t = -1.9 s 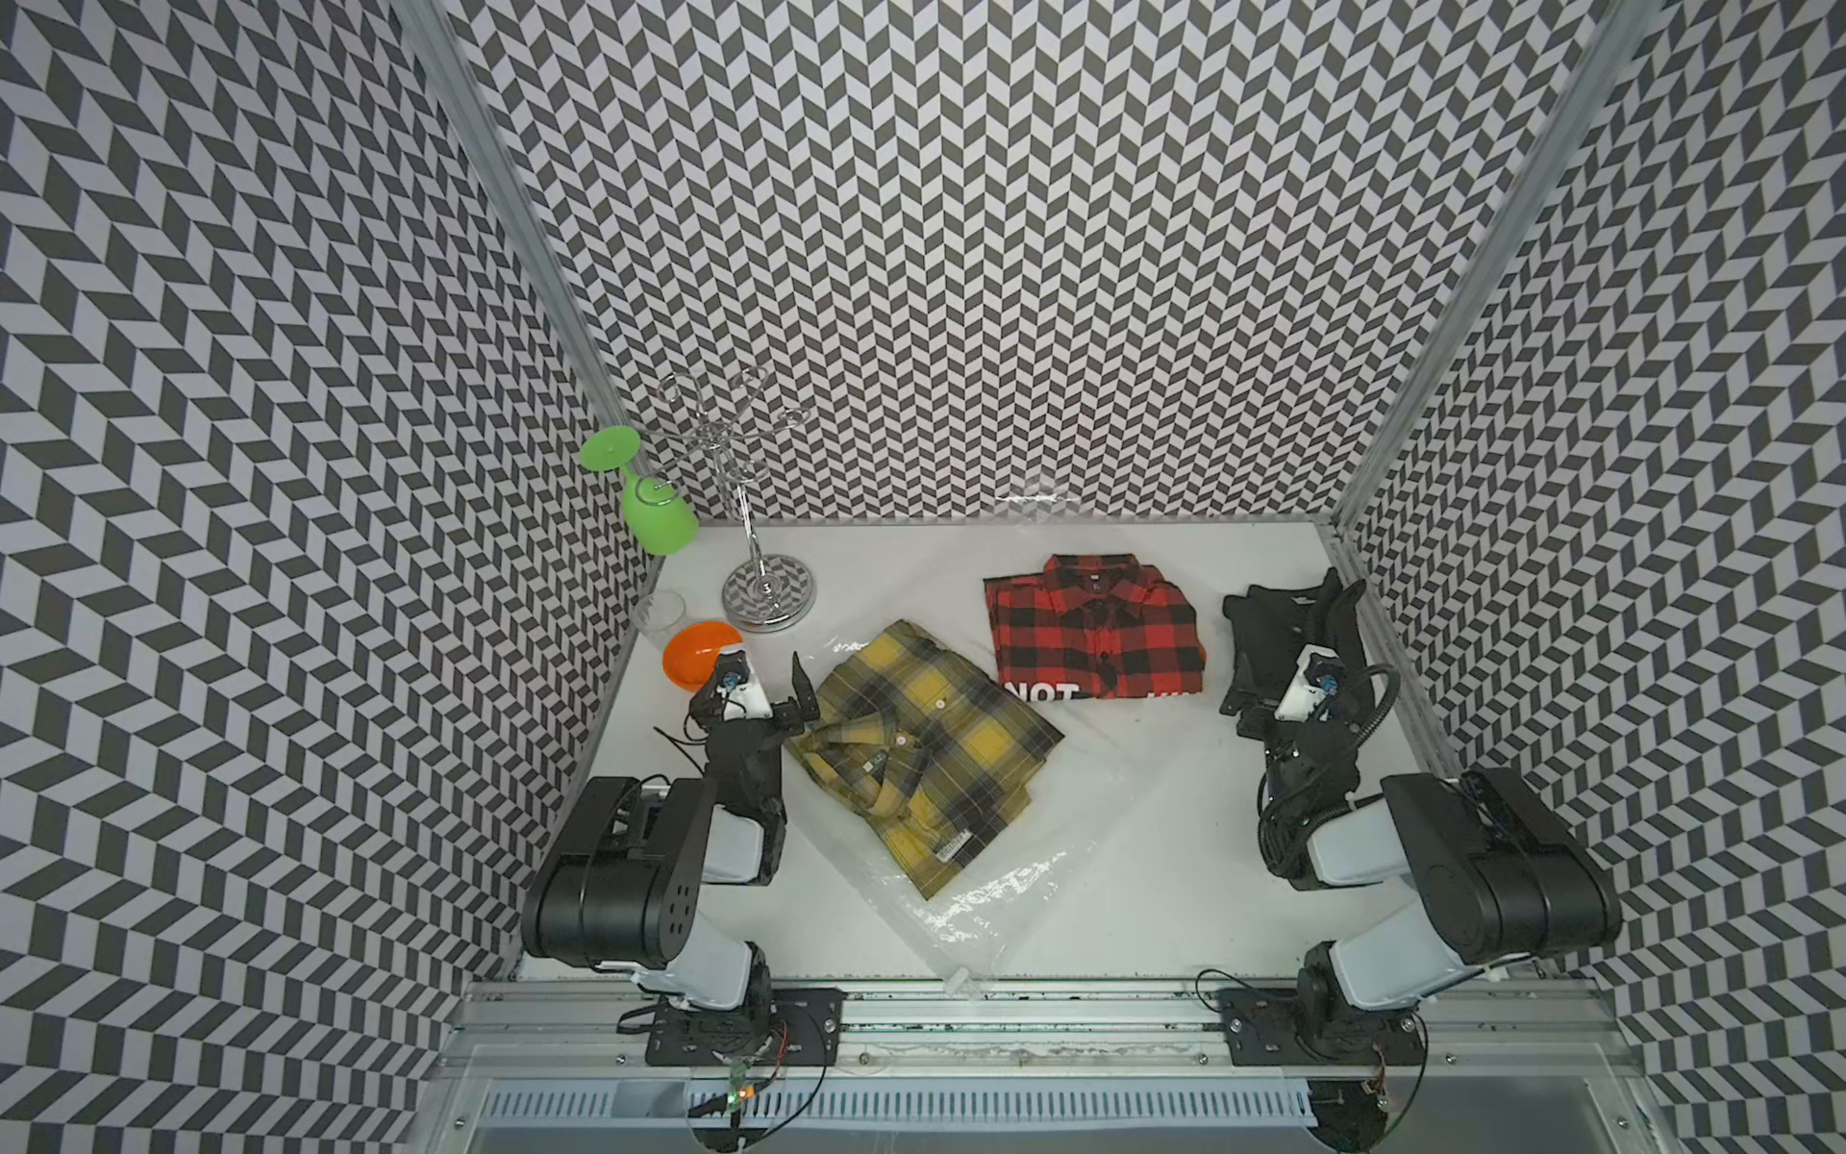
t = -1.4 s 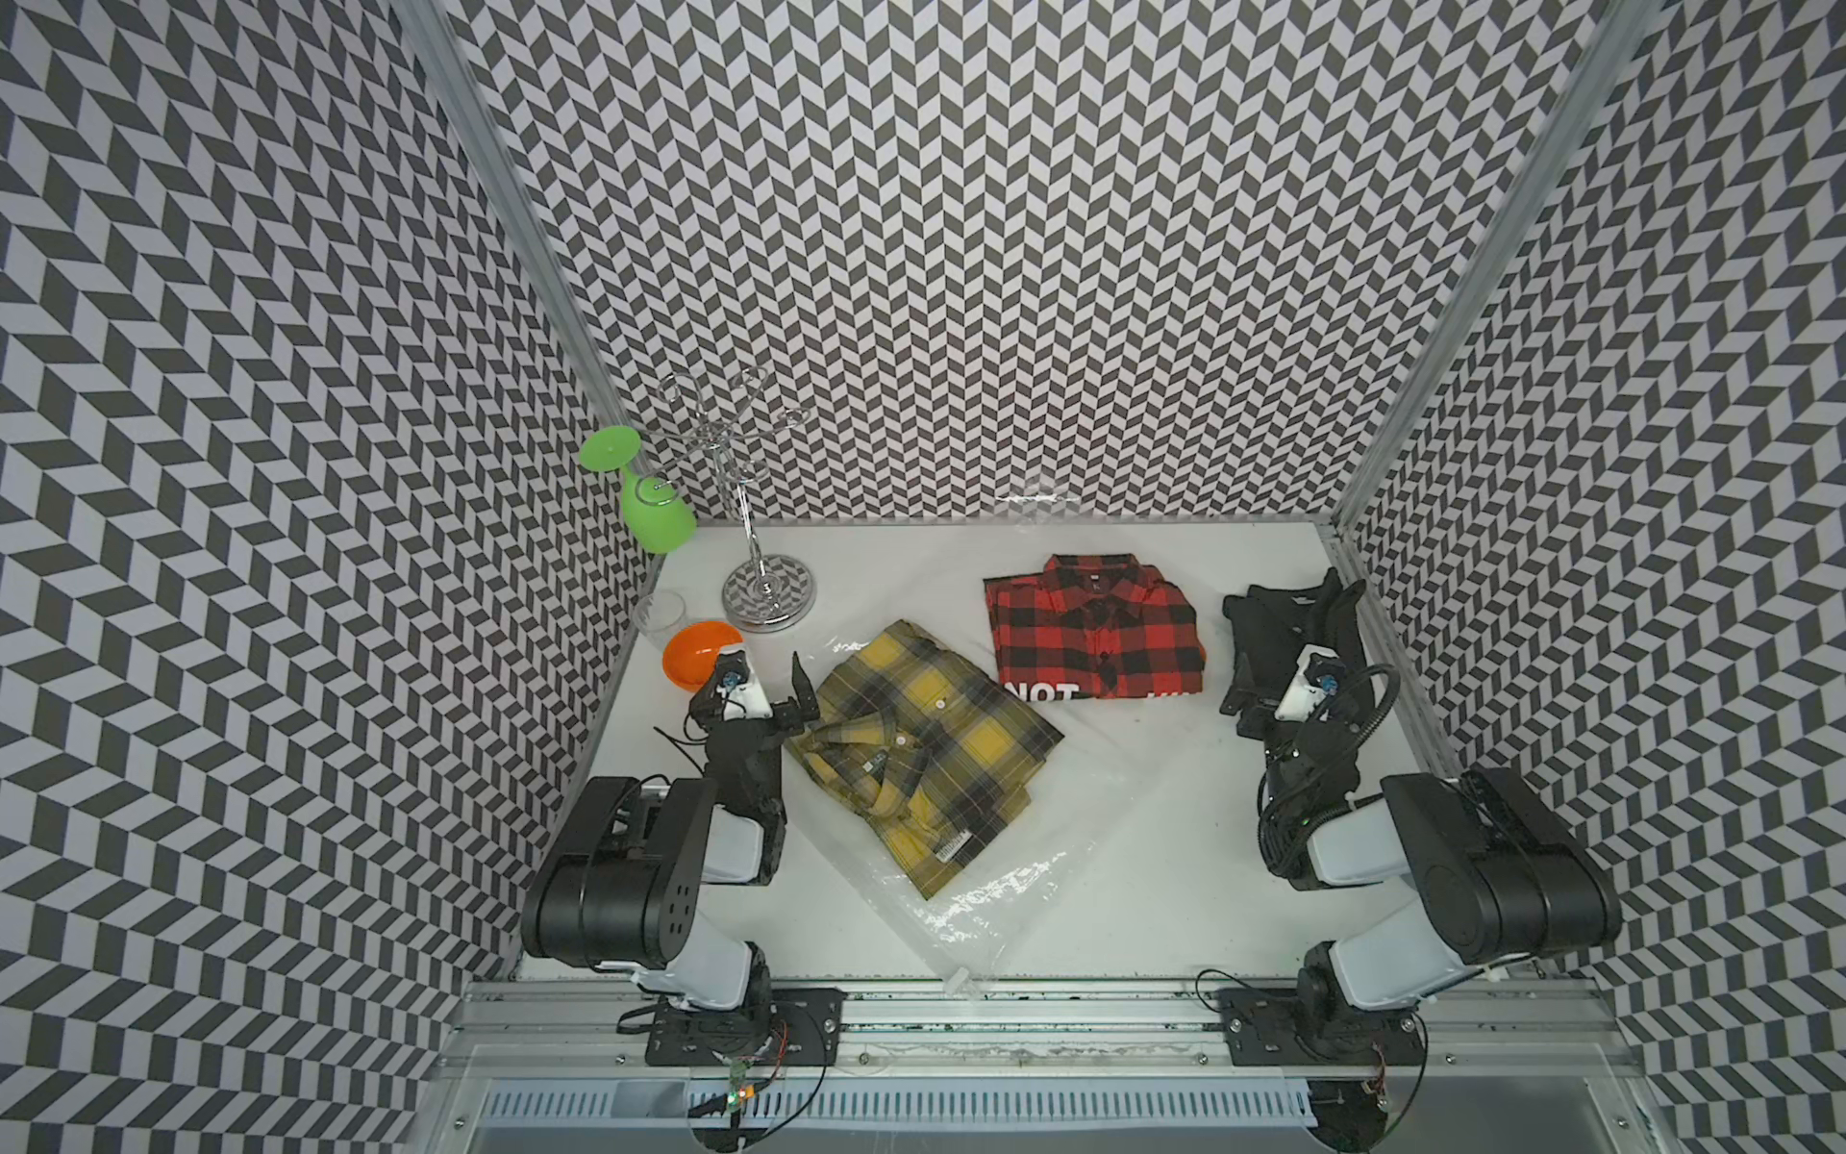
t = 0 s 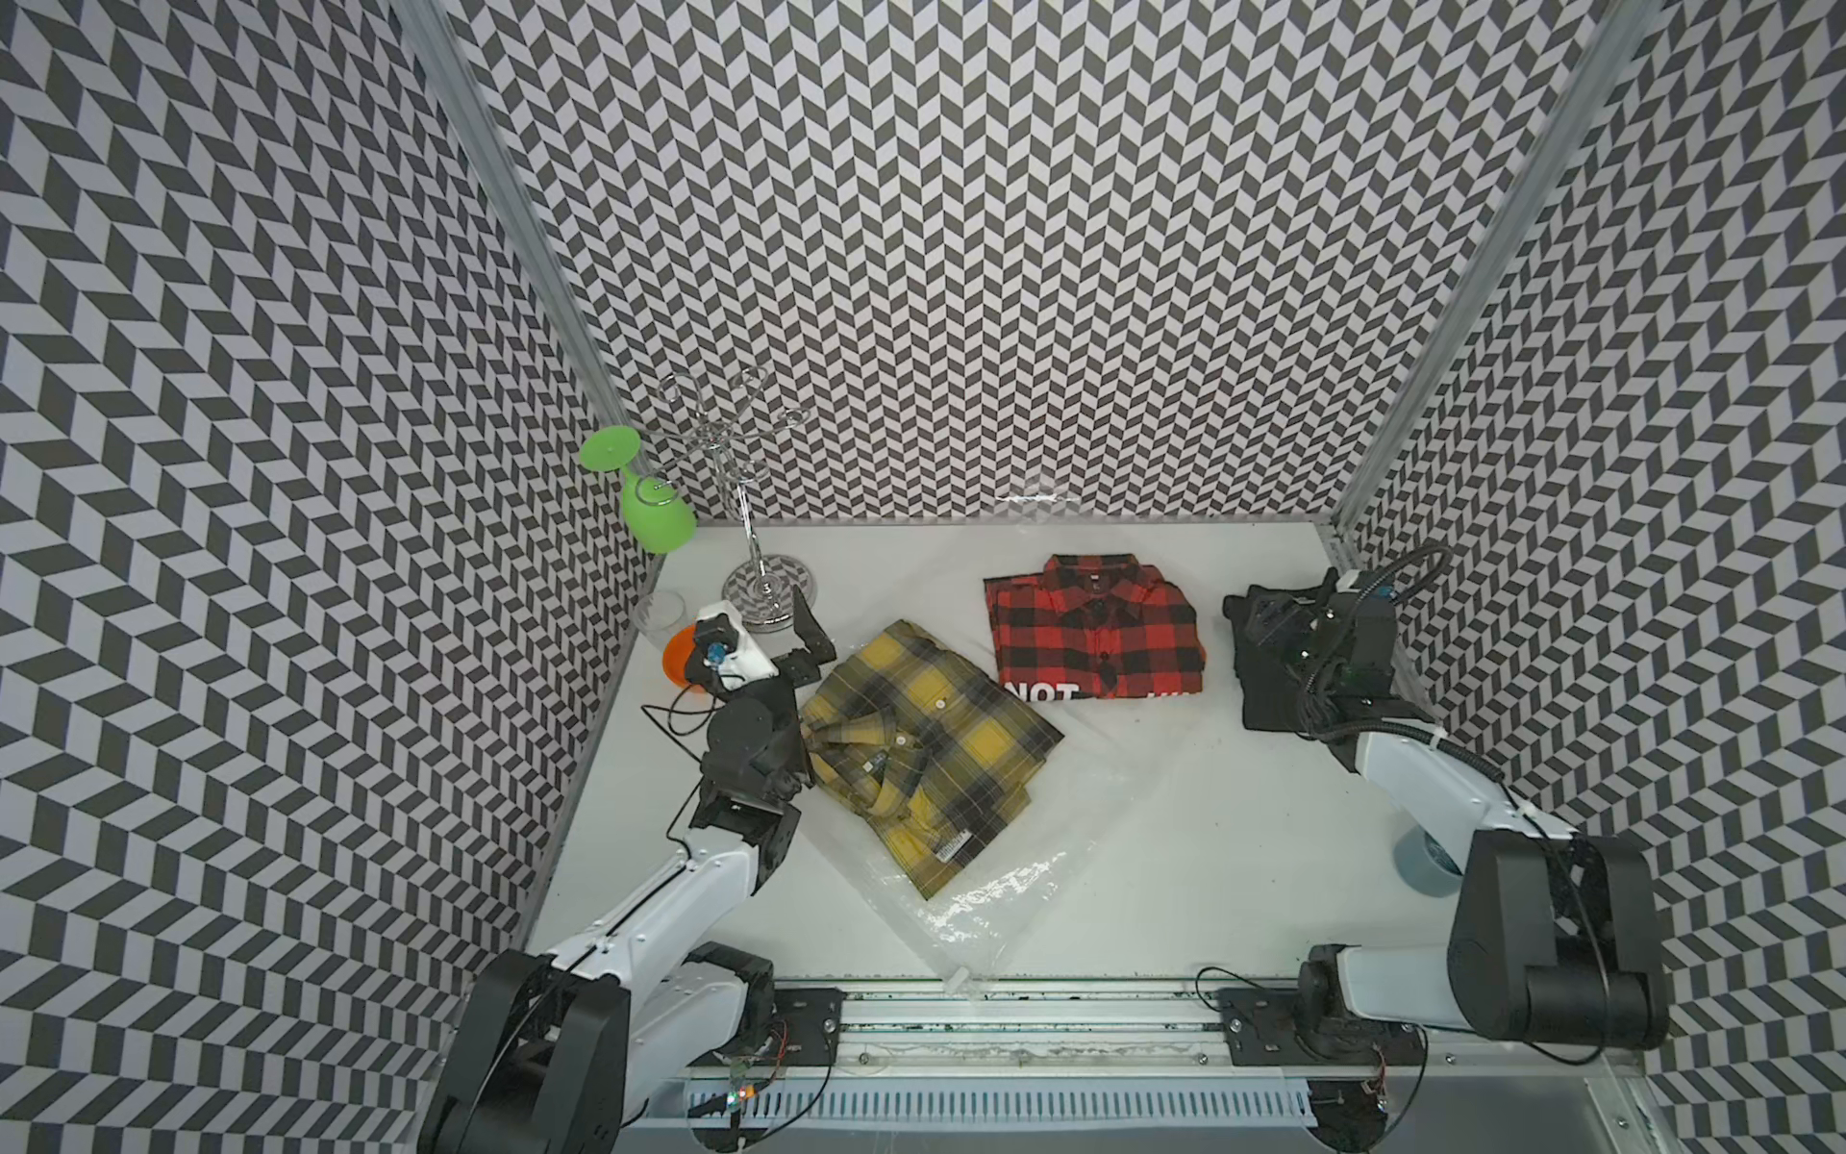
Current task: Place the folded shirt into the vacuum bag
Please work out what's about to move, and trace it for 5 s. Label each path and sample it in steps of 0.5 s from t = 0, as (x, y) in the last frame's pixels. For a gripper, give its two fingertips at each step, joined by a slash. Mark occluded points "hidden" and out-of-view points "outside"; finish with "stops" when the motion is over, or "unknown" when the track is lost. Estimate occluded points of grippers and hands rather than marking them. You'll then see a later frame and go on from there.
left gripper: (727, 600)/(796, 589) (767, 563)/(813, 548) (917, 649)/(942, 658) (953, 682)/(966, 705) (934, 686)/(942, 709) (886, 694)/(896, 715) (830, 709)/(841, 729) (856, 722)/(864, 739) (880, 734)/(885, 748) (895, 739)/(900, 753) (911, 744)/(914, 759)
right gripper: (1263, 615)/(1315, 597) (1159, 664)/(1183, 635) (1122, 711)/(1145, 685) (1091, 745)/(1121, 721) (1034, 771)/(1072, 744) (1021, 743)/(1048, 718) (1019, 717)/(1037, 696) (993, 753)/(1014, 731) (970, 778)/(993, 755) (962, 761)/(983, 739) (954, 743)/(972, 722)

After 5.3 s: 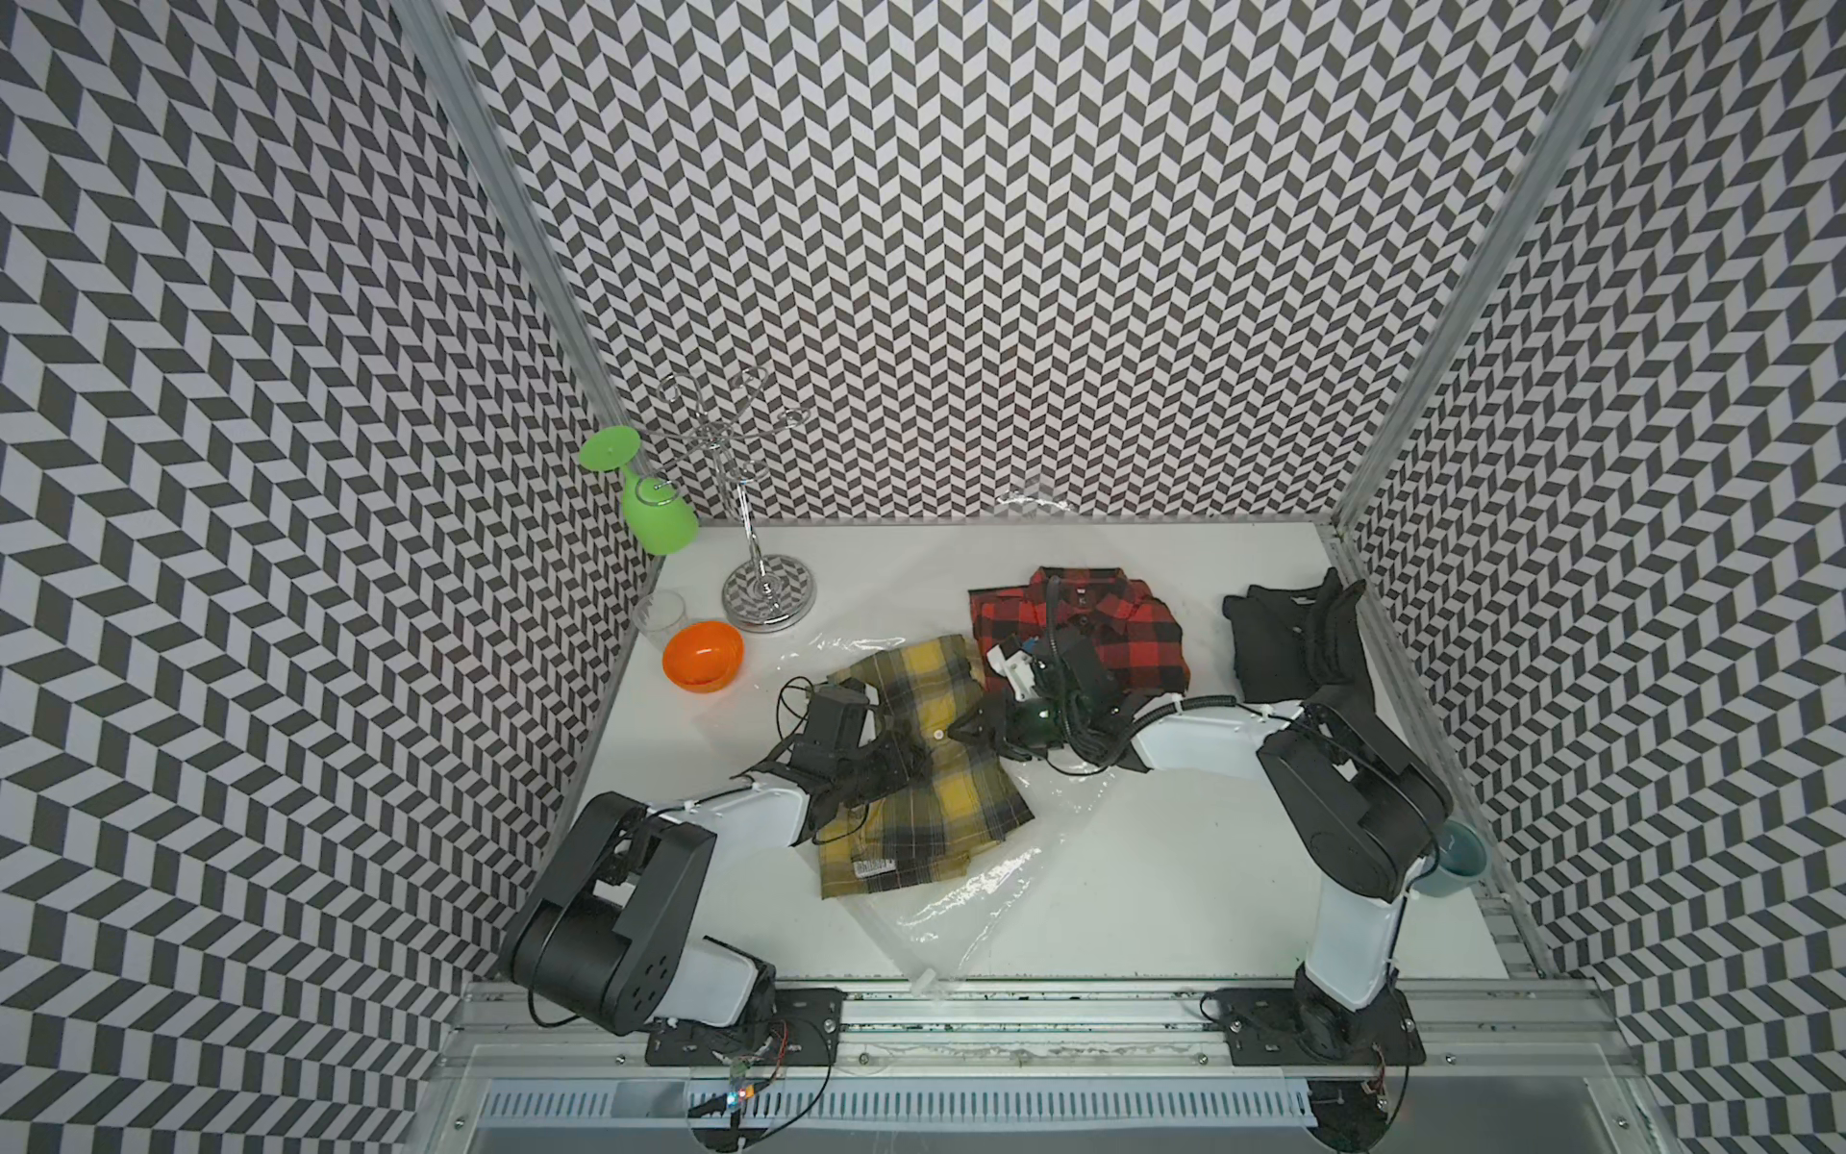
yellow plaid shirt: (920, 767) (920, 767) (946, 756) (947, 757) (942, 765) (948, 752) (1035, 733) (1215, 733) (1293, 735) (1304, 742) (1312, 750)
left gripper: (920, 747)/(923, 762) (932, 750)/(934, 762) (888, 721)/(891, 733) (936, 767)/(936, 776) (933, 768)/(933, 777) (896, 713)/(897, 721) (870, 635)/(873, 644) (918, 657)/(921, 666) (925, 646)/(928, 654) (914, 642)/(916, 650) (920, 670)/(922, 679)
right gripper: (949, 733)/(966, 713) (946, 744)/(966, 724) (987, 727)/(995, 713) (960, 726)/(969, 713) (933, 748)/(942, 734) (946, 747)/(955, 737) (1037, 735)/(1045, 725) (1199, 725)/(1207, 714) (1260, 697)/(1270, 677) (1193, 686)/(1206, 656) (1103, 704)/(1119, 670)

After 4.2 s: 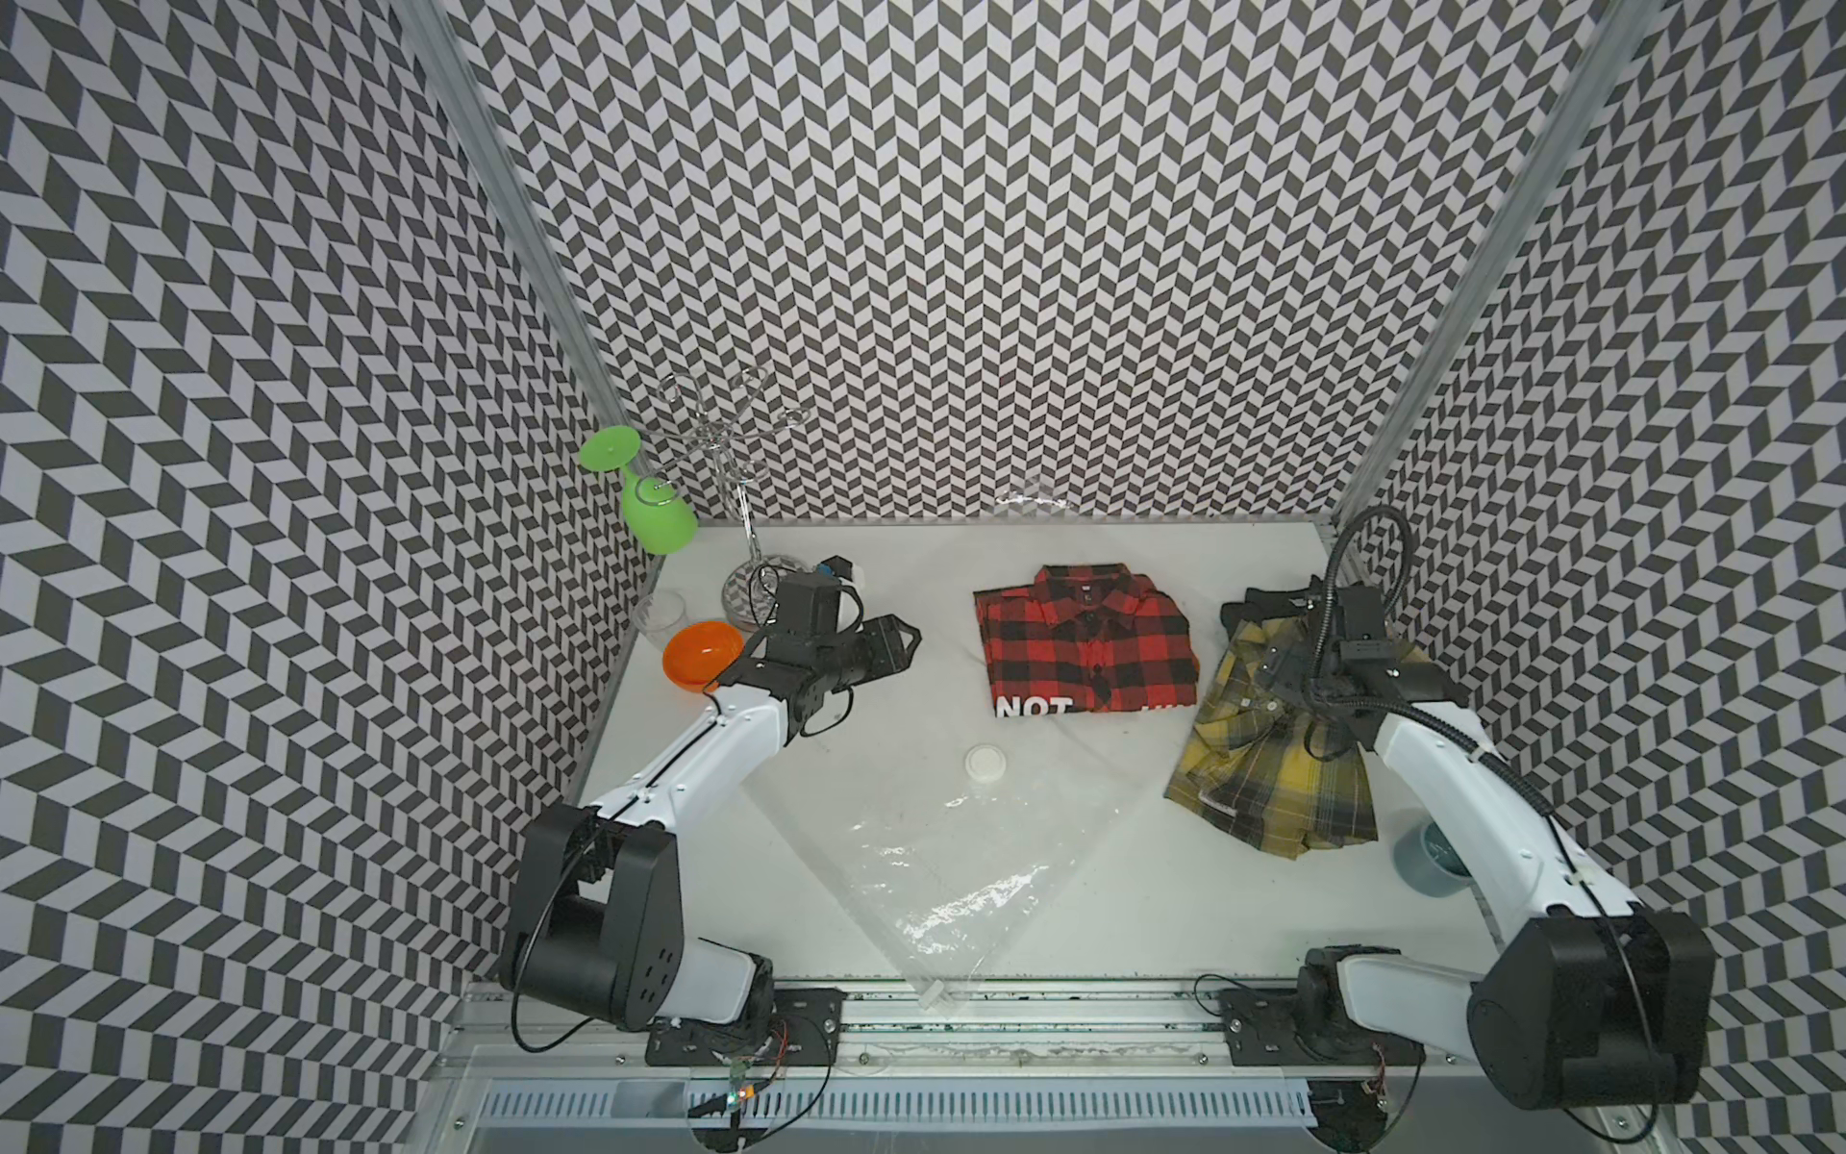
red plaid shirt: (1085, 643) (1085, 643) (1085, 643) (1081, 638) (1072, 624) (1067, 620) (1073, 617) (1113, 629) (1254, 690) (1263, 701) (1263, 701)
left gripper: (917, 632)/(920, 640) (911, 648)/(914, 657) (941, 702)/(943, 710) (977, 759)/(977, 767) (1031, 771)/(1031, 780) (1010, 720)/(1010, 728) (982, 723)/(982, 731) (972, 742)/(972, 751) (968, 736)/(968, 745) (950, 702)/(950, 711) (940, 692)/(940, 701)
right gripper: (1258, 681)/(1269, 655) (1150, 689)/(1164, 657) (1094, 727)/(1113, 694) (1095, 703)/(1114, 675) (1116, 655)/(1129, 636) (1105, 646)/(1119, 629) (1109, 632)/(1121, 617) (1153, 632)/(1161, 620) (1291, 691)/(1303, 672) (1274, 702)/(1302, 668) (1113, 790)/(1151, 765)

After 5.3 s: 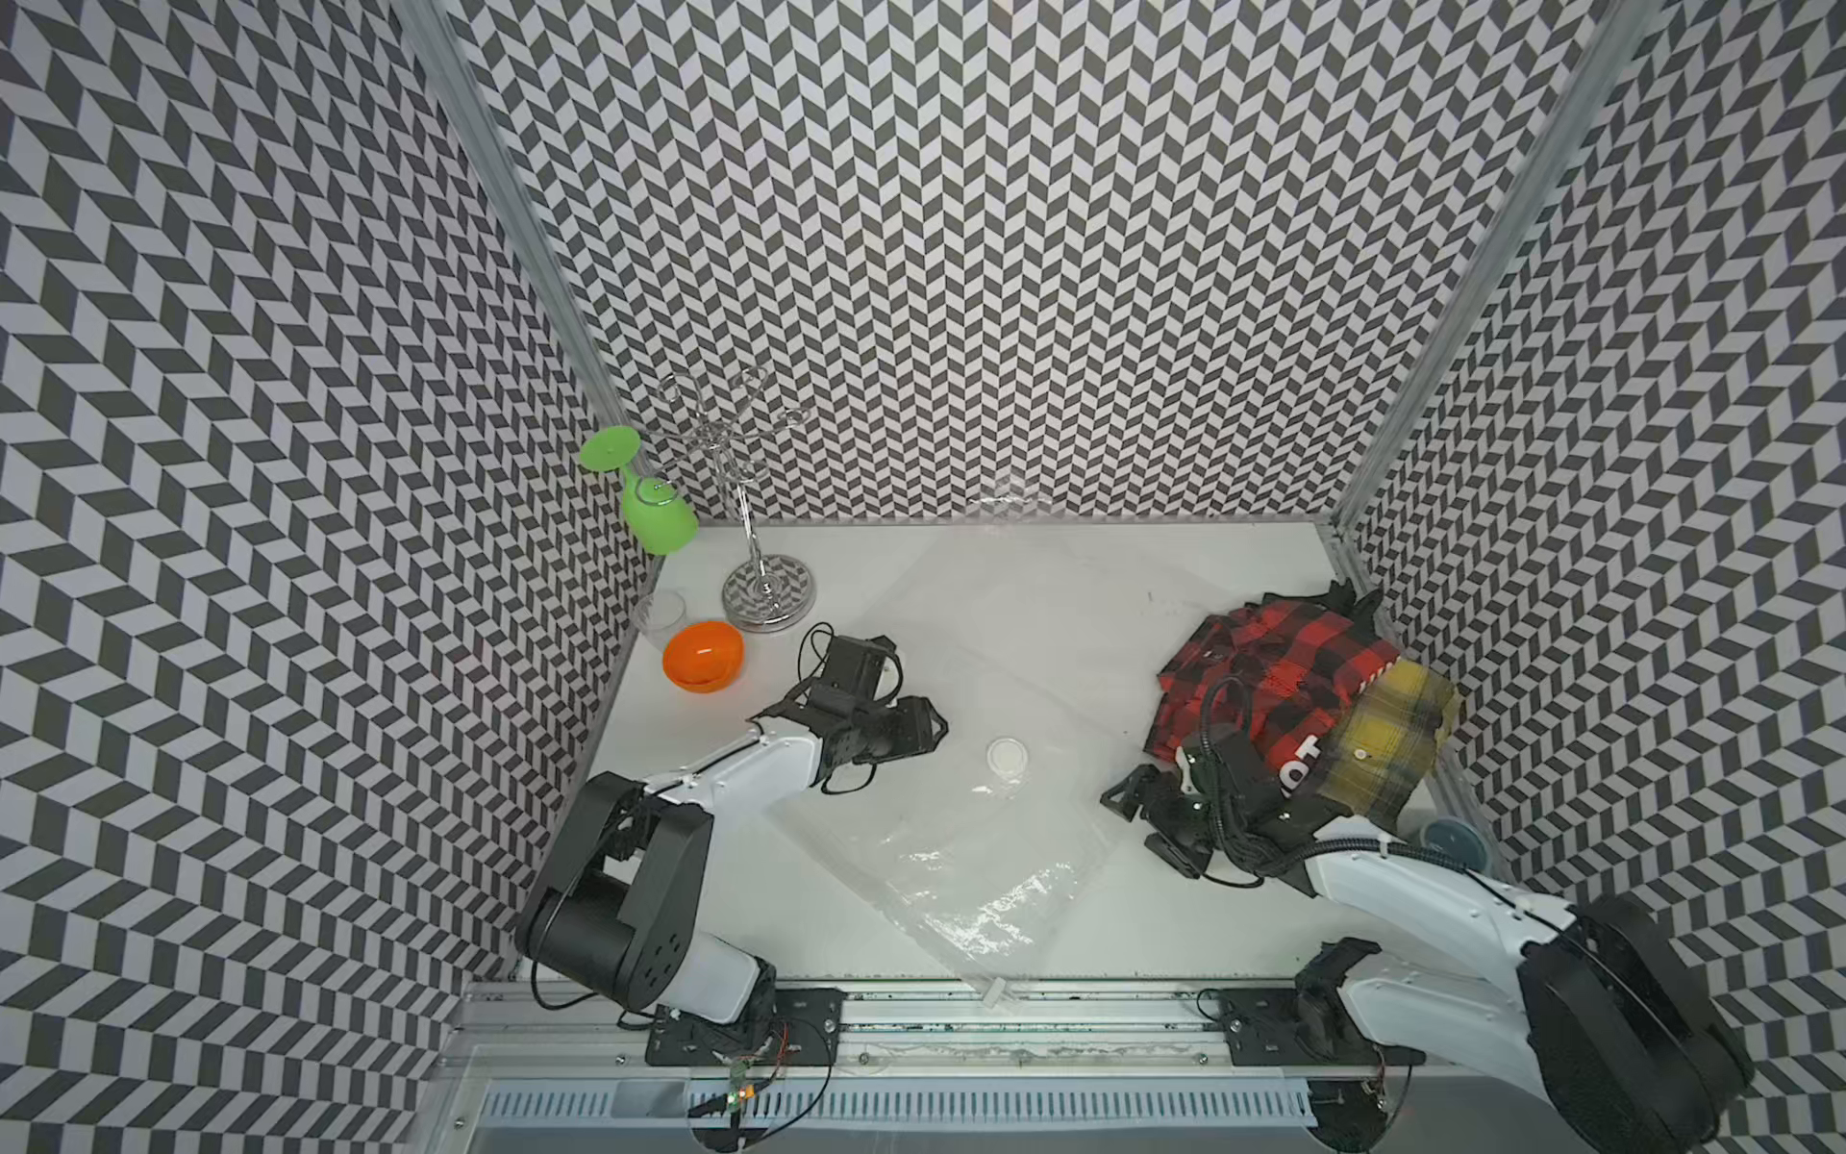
red plaid shirt: (1263, 701) (1263, 701) (1263, 701) (1263, 701) (1263, 701) (1263, 701) (1248, 679) (1198, 673) (1127, 685) (1089, 712) (1088, 737)
clear vacuum bag: (992, 724) (963, 698) (943, 687) (939, 691) (932, 707) (932, 707) (932, 707) (924, 709) (911, 714) stops
left gripper: (946, 721)/(946, 730) (960, 765)/(960, 773) (1021, 779)/(1021, 788) (996, 674)/(996, 683) (1027, 663)/(1027, 672) (1040, 691)/(1040, 699) (1042, 728)/(1042, 737) (1010, 733)/(1010, 742) (958, 714)/(958, 723) (924, 693)/(925, 702) (956, 720)/(958, 730)
right gripper: (1102, 799)/(1148, 842) (1102, 730)/(1111, 713) (1090, 649)/(1090, 632) (1111, 628)/(1119, 607) (1215, 640)/(1243, 606) (1260, 727)/(1284, 692) (1268, 694)/(1282, 673) (1213, 677)/(1222, 663) (1125, 698)/(1134, 686) (1075, 722)/(1087, 711) (1111, 729)/(1137, 699)

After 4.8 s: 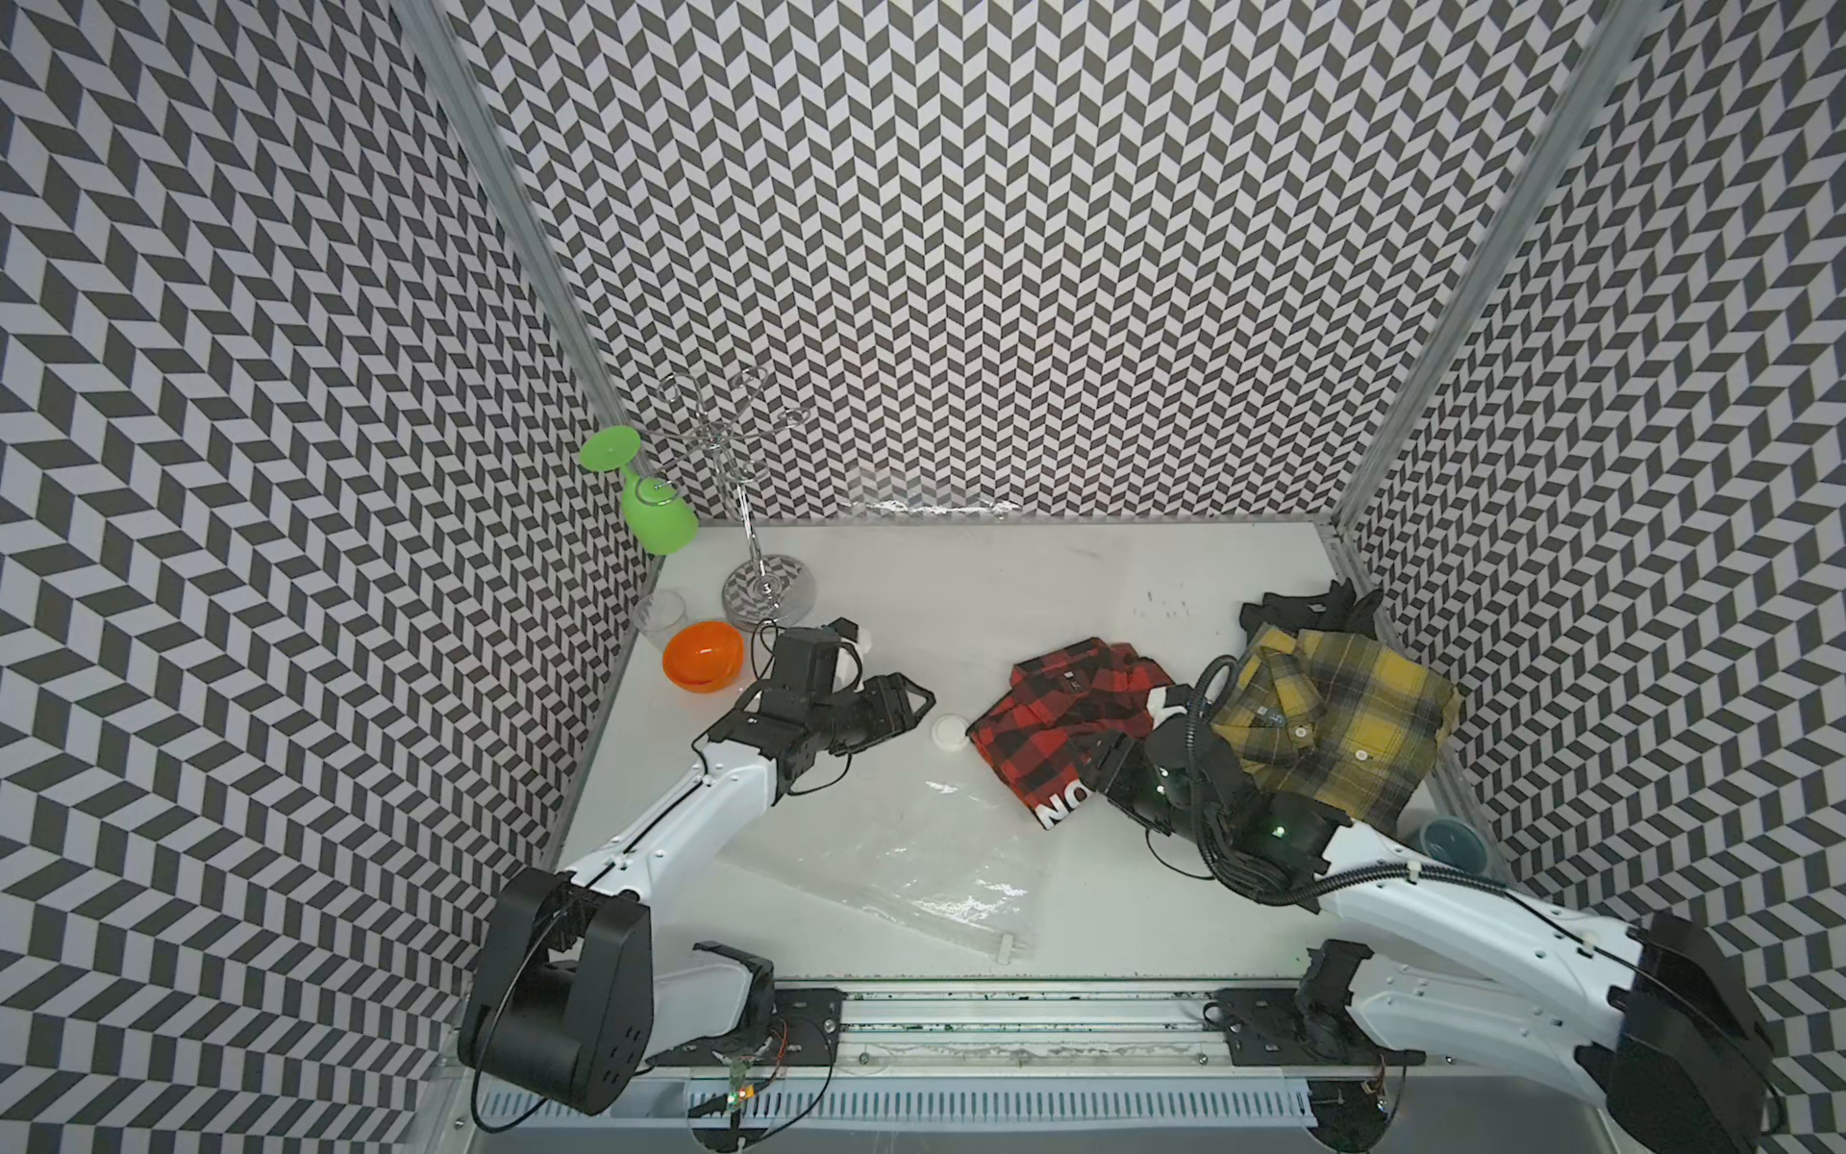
red plaid shirt: (1085, 733) (1093, 744) (1099, 744) (1079, 728) (1063, 717) (1054, 714) (1045, 711) (1036, 708) (1027, 708) (1016, 710) (1005, 706)
left gripper: (932, 692)/(934, 701) (992, 762)/(992, 773) (1035, 790)/(1035, 799) (992, 736)/(992, 747) (975, 708)/(975, 719) (997, 717)/(997, 727) (1018, 726)/(1018, 735) (1003, 727)/(1003, 736) (974, 729)/(974, 738) (948, 711)/(948, 720) (908, 689)/(908, 698)
right gripper: (1079, 770)/(1102, 741) (1159, 666)/(1188, 635) (1142, 704)/(1162, 675) (1160, 699)/(1179, 673) (1158, 697)/(1174, 675) (1126, 700)/(1138, 681) (1094, 703)/(1102, 687) (1073, 703)/(1079, 688) (1052, 704)/(1058, 690) (1022, 715)/(1028, 700) (977, 736)/(985, 723)

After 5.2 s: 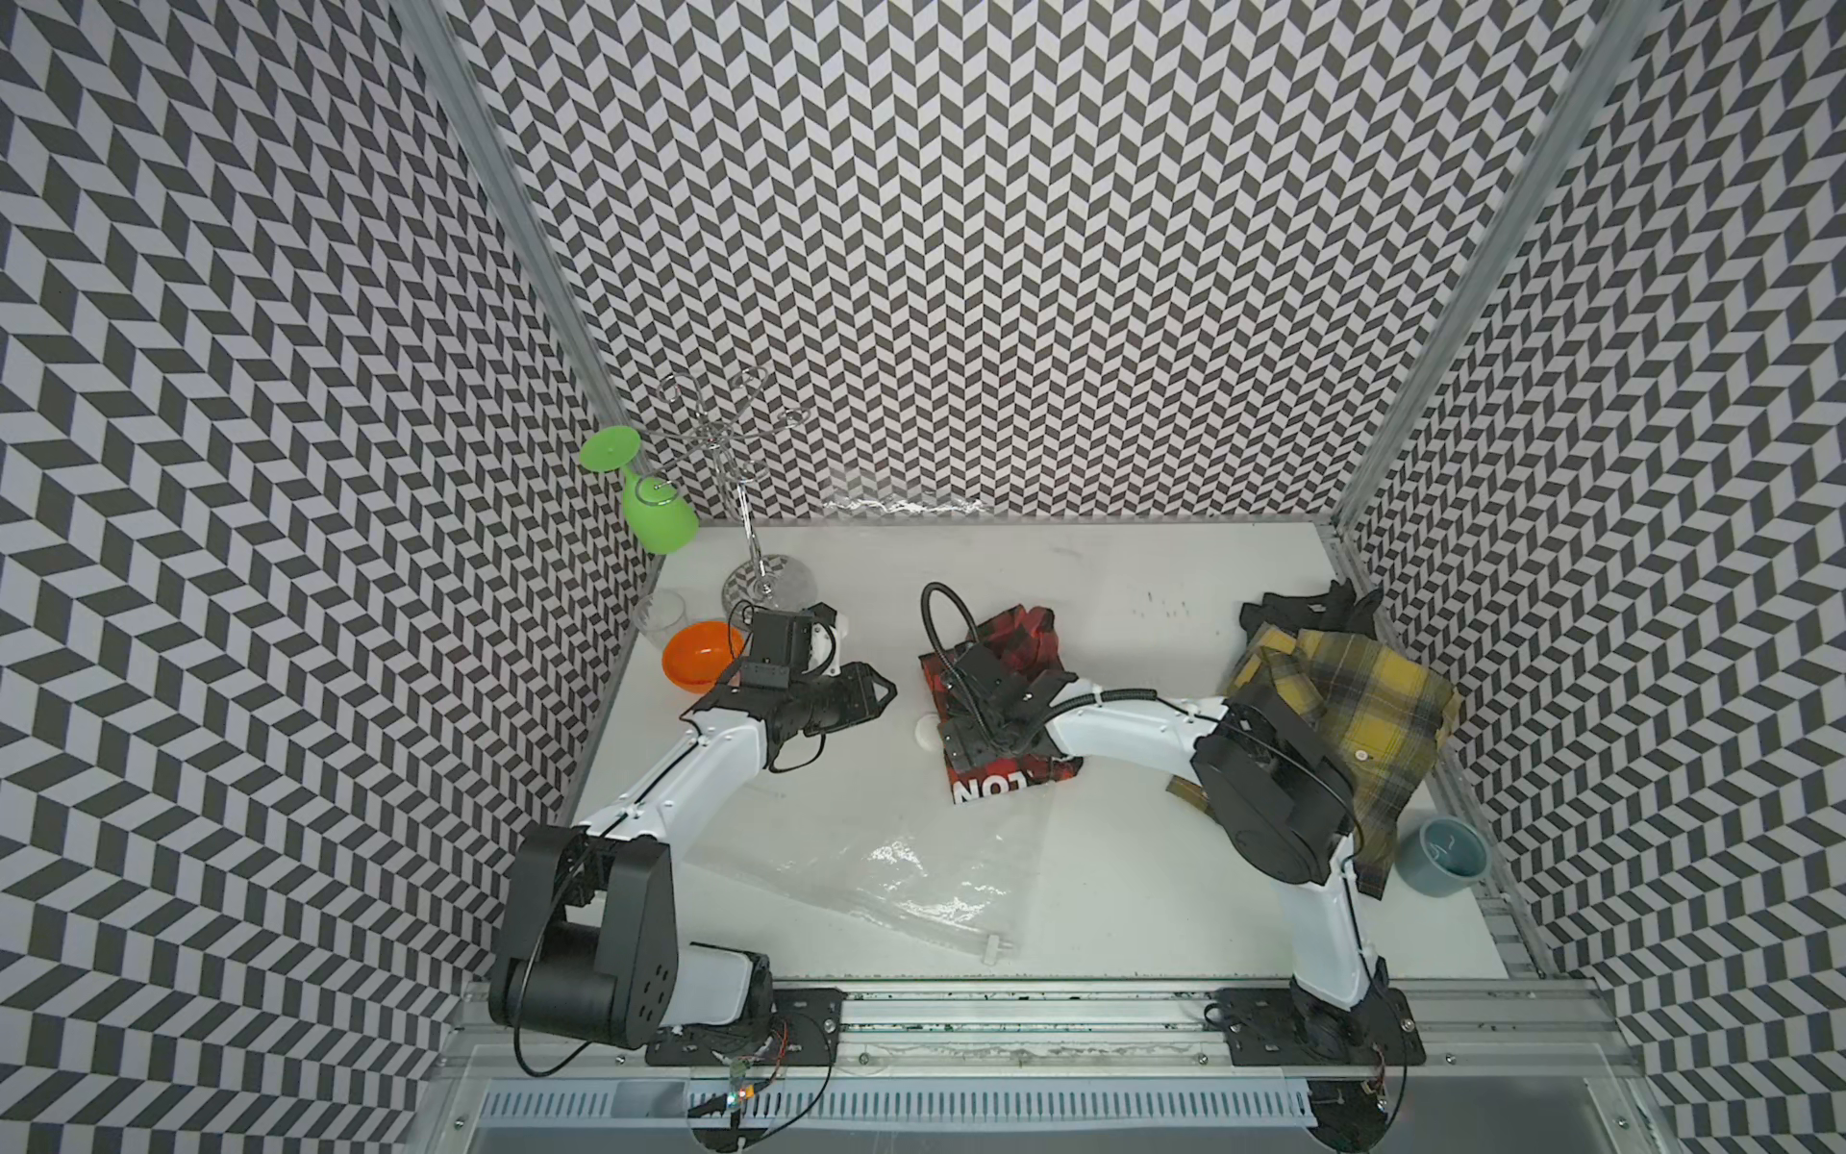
red plaid shirt: (1001, 704) (1011, 691) (1067, 691) (1095, 710) (1132, 658) (1128, 634) stops
clear vacuum bag: (883, 715) (894, 715) (929, 717) (952, 713) (981, 693) (980, 681) (977, 671) stops
left gripper: (894, 687)/(894, 695) (910, 712)/(910, 721) (961, 759)/(960, 768) (1019, 782)/(1016, 790) (1071, 766)/(1070, 775) (1061, 810)/(1052, 820) (1043, 856)/(1032, 865) (1011, 824)/(1000, 832) (991, 841)/(979, 850) (970, 834)/(959, 843) (963, 825)/(952, 834)
right gripper: (952, 747)/(960, 736) (977, 726)/(986, 715) (1041, 713)/(1050, 702) (1084, 715)/(1093, 704) (1111, 662)/(1119, 650) (1111, 640)/(1120, 628) stops

